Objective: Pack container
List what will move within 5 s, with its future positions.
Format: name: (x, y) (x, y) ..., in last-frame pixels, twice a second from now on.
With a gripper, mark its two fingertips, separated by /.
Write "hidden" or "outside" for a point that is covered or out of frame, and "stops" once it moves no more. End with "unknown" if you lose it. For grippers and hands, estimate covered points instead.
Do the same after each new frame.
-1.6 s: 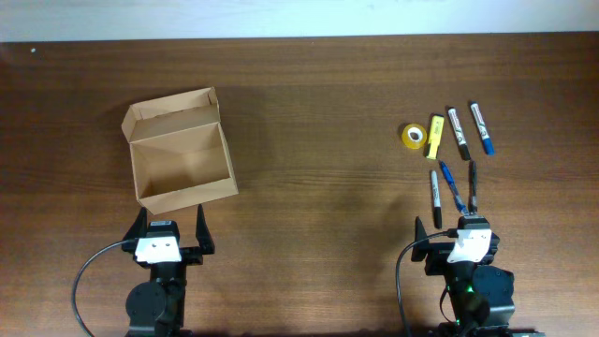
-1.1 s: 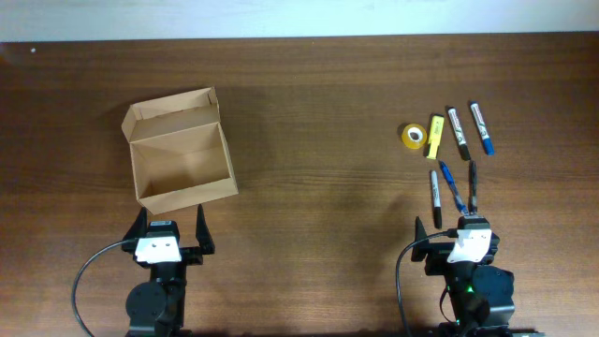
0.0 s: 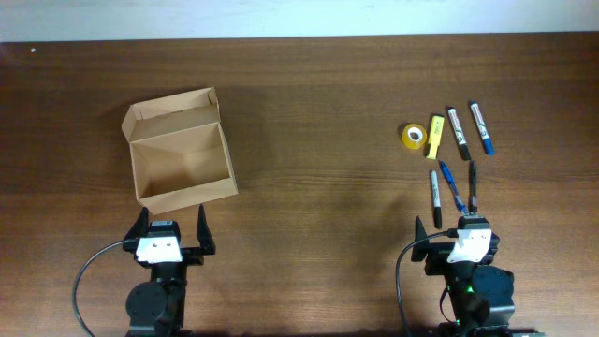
robot's left gripper: (148, 210)/(199, 207) (148, 210)/(200, 207) (148, 210)/(200, 207) (151, 212)/(202, 209) (147, 202)/(199, 199) (148, 165)/(201, 164) (170, 152)/(220, 155) (186, 162)/(230, 153) (191, 122)/(234, 110) (203, 149)/(245, 134) (228, 157)/(229, 156)
robot's right gripper: (419, 220)/(468, 217) (419, 220)/(468, 217) (419, 220)/(468, 217) (419, 220)/(468, 217) (421, 217)/(470, 214) (429, 197)/(481, 195) (417, 139)/(468, 136) (404, 142)/(451, 140) (406, 146)/(453, 145) (406, 146)/(453, 148) (406, 149)/(453, 151)

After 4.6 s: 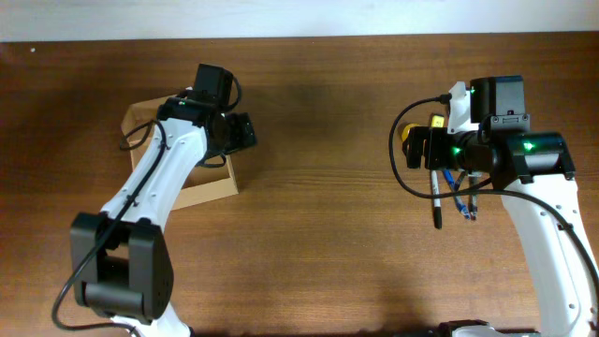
open cardboard box: (181, 151) (181, 154) (215, 123) (277, 122) (294, 114) (301, 113) (301, 116) stops
robot's left gripper: (208, 153)/(246, 139) (229, 155)/(229, 155) (265, 130)/(265, 130) (326, 145)/(326, 145) (342, 136)/(342, 136) (337, 133)/(352, 133) (328, 101)/(362, 101) (224, 74)/(265, 66) (133, 81)/(178, 61) (119, 85)/(164, 63) (119, 85)/(164, 63)
robot's right gripper: (406, 147)/(453, 149) (406, 150)/(453, 152) (482, 128)/(535, 146) (508, 133)/(560, 158) (506, 136)/(558, 162) (506, 136)/(557, 161) (504, 138)/(555, 163) (425, 145)/(462, 152) (391, 130)/(425, 130) (385, 128)/(417, 127) (382, 140)/(413, 140)

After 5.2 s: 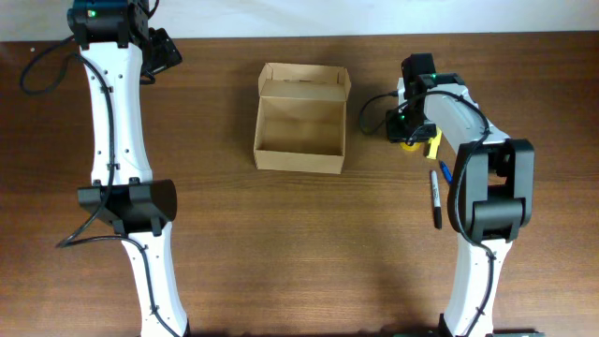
yellow tape roll: (411, 138) (412, 125) hidden hidden hidden (305, 154) stops
robot's right gripper: (393, 140)/(406, 139) (404, 118)/(404, 118) (348, 77)/(348, 76) (299, 133)/(299, 132) (298, 161)/(310, 146) (298, 93)/(323, 73) (426, 86)/(459, 84) (418, 130)/(446, 138) (418, 130)/(445, 139) (436, 141)/(439, 143) (424, 135)/(426, 136)

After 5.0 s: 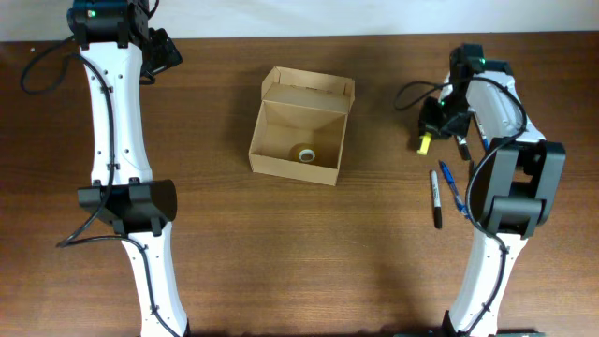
yellow highlighter: (429, 133) (351, 102) (308, 112) (305, 134) (306, 142) stops
black-capped whiteboard marker: (459, 133) (459, 133) (459, 133) (459, 133) (459, 133) (459, 133) (459, 133) (459, 133) (457, 133) (449, 135) (425, 123)
robot's right gripper: (424, 135)/(426, 136) (358, 77)/(360, 76) (311, 120)/(312, 118) (309, 143)/(310, 141) (305, 156)/(316, 138) (331, 78)/(357, 56) (435, 113)/(465, 108) (441, 130)/(469, 127) (442, 142)/(466, 139) (452, 141)/(454, 141) (441, 130)/(441, 130)

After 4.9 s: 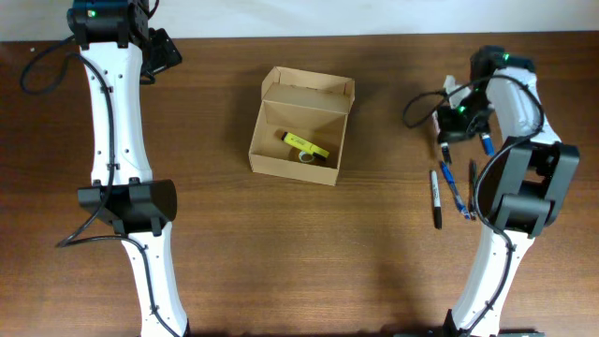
black-capped whiteboard marker: (442, 137) (359, 67) (298, 116) (308, 137) (309, 134) stops
robot's right gripper: (442, 143)/(442, 143) (358, 80)/(359, 80) (297, 128)/(297, 128) (308, 157)/(315, 138) (301, 94)/(320, 69) (461, 63)/(498, 56) (477, 112)/(510, 110) (462, 136)/(491, 132) (463, 136)/(490, 132) (463, 135)/(490, 131) (470, 135)/(498, 132)

